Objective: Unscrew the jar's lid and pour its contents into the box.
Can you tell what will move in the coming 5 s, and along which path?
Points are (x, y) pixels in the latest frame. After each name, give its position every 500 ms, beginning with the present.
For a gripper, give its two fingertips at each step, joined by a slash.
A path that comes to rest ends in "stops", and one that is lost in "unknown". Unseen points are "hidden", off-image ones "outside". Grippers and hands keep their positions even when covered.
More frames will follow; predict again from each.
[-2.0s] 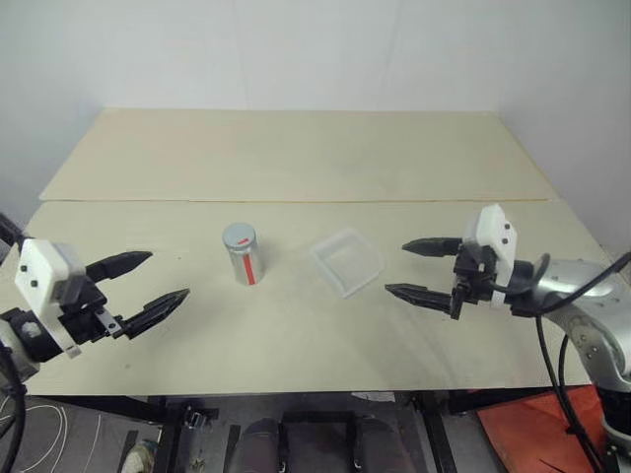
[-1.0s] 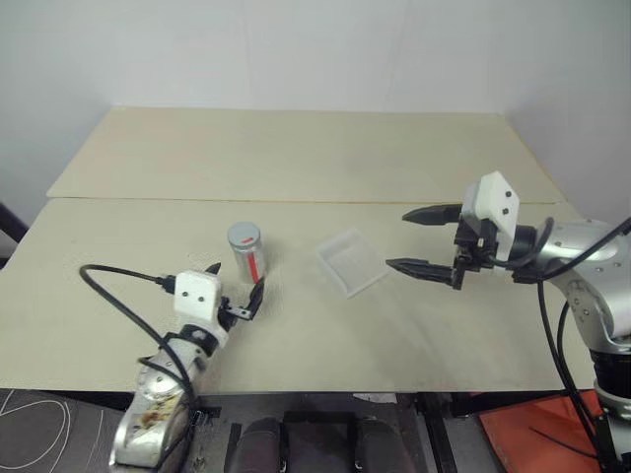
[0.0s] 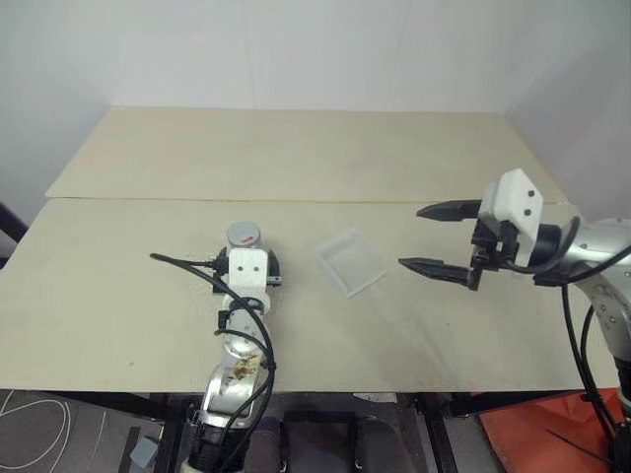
silver jar with red stripe: (246, 254) (250, 252) (256, 248) (268, 242) (292, 242) (300, 250) (298, 250) (299, 268) (295, 272) (287, 256) (291, 254)
grey lid with red mark: (243, 236) (247, 234) (253, 229) (260, 218) (286, 219) (295, 228) (293, 226) (297, 246) (291, 250) (282, 233) (287, 230)
left gripper: (227, 246)/(271, 249) (232, 244)/(269, 246) (244, 234)/(274, 239) (269, 221)/(293, 239) (300, 222)/(317, 248) (307, 233)/(322, 260) (306, 232)/(321, 260) (314, 254)/(321, 285) (311, 258)/(317, 290) (301, 238)/(312, 268) (303, 237)/(316, 266)
right gripper: (416, 214)/(398, 260) (416, 212)/(398, 258) (406, 212)/(388, 258) (371, 210)/(354, 256) (316, 190)/(299, 236) (288, 200)/(271, 245) (282, 207)/(270, 245) (277, 230)/(276, 272) (268, 226)/(280, 281) (305, 189)/(293, 242) (278, 193)/(259, 240)

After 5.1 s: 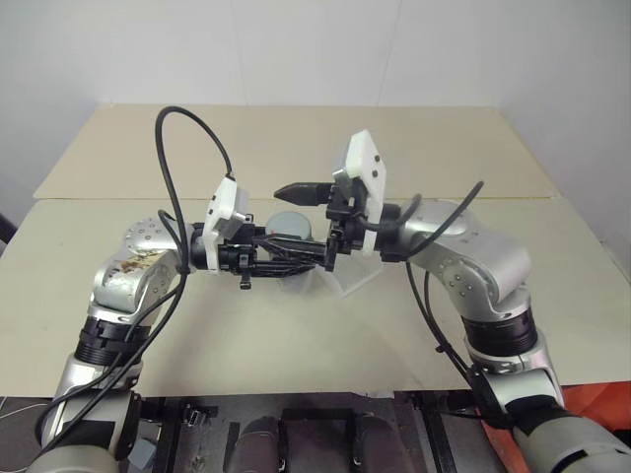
right gripper: (273, 194)/(252, 239) (298, 192)/(279, 237) (329, 180)/(310, 221) (321, 180)/(301, 222) (271, 195)/(249, 239) (290, 194)/(270, 239) (288, 194)/(267, 241) (280, 194)/(257, 240) (277, 193)/(254, 238) (298, 197)/(276, 242) (318, 201)/(297, 245)

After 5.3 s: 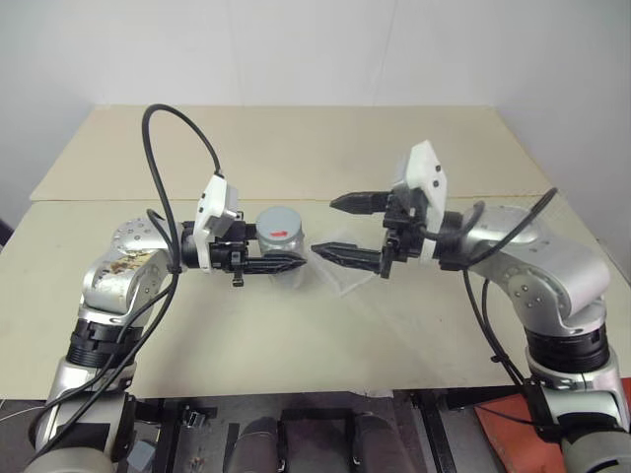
silver jar with red stripe: (283, 249) (286, 250) (287, 251) (290, 252) (291, 254) (284, 239) (277, 218) (273, 202) (300, 174) (340, 173) (360, 182)
grey lid with red mark: (279, 225) (282, 226) (283, 225) (290, 218) (309, 192) (363, 193) (406, 235) (416, 266) (417, 271) stops
left gripper: (295, 233)/(307, 261) (298, 235)/(310, 263) (299, 235)/(311, 263) (302, 235)/(315, 264) (303, 238)/(315, 267) (292, 222)/(308, 246) (280, 201)/(300, 221) (267, 187)/(292, 203) (312, 168)/(319, 185) (365, 175)/(358, 193) (384, 185)/(376, 203)
right gripper: (330, 204)/(311, 247) (289, 198)/(271, 244) (278, 207)/(263, 242) (284, 202)/(270, 233) (304, 177)/(288, 203) (362, 180)/(342, 199) (409, 225)/(388, 237) (434, 255)/(407, 269) (426, 242)/(400, 269) (421, 235)/(399, 270) (422, 232)/(400, 269)

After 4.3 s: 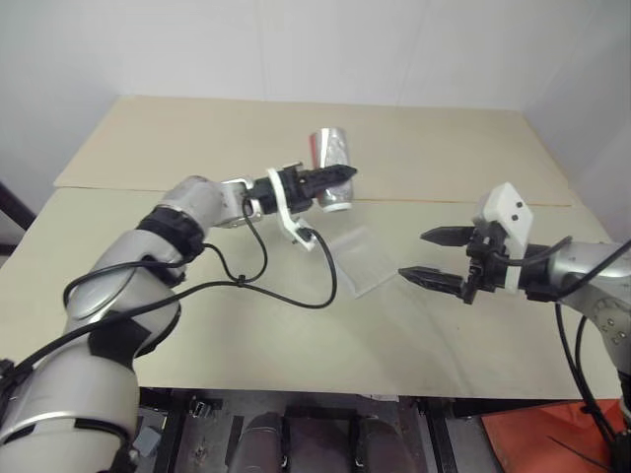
silver jar with red stripe: (332, 169) (352, 179) (332, 184) (287, 187) (274, 195) (335, 198) (351, 187) (306, 170) (280, 212) (281, 225) (281, 230)
left gripper: (357, 170)/(351, 189) (376, 181)/(369, 199) (346, 180)/(348, 196) (285, 171)/(302, 184) (267, 176)/(290, 187) (346, 194)/(350, 208) (371, 184)/(368, 202) (316, 152)/(325, 172) (269, 197)/(295, 206) (269, 213)/(299, 227) (249, 217)/(282, 247)
right gripper: (420, 236)/(398, 271) (421, 233)/(400, 270) (421, 231)/(399, 268) (420, 230)/(398, 268) (417, 230)/(395, 268) (418, 223)/(395, 261) (418, 219)/(395, 257) (417, 219)/(395, 257) (417, 218)/(395, 256) (414, 222)/(392, 260) (409, 228)/(389, 267)

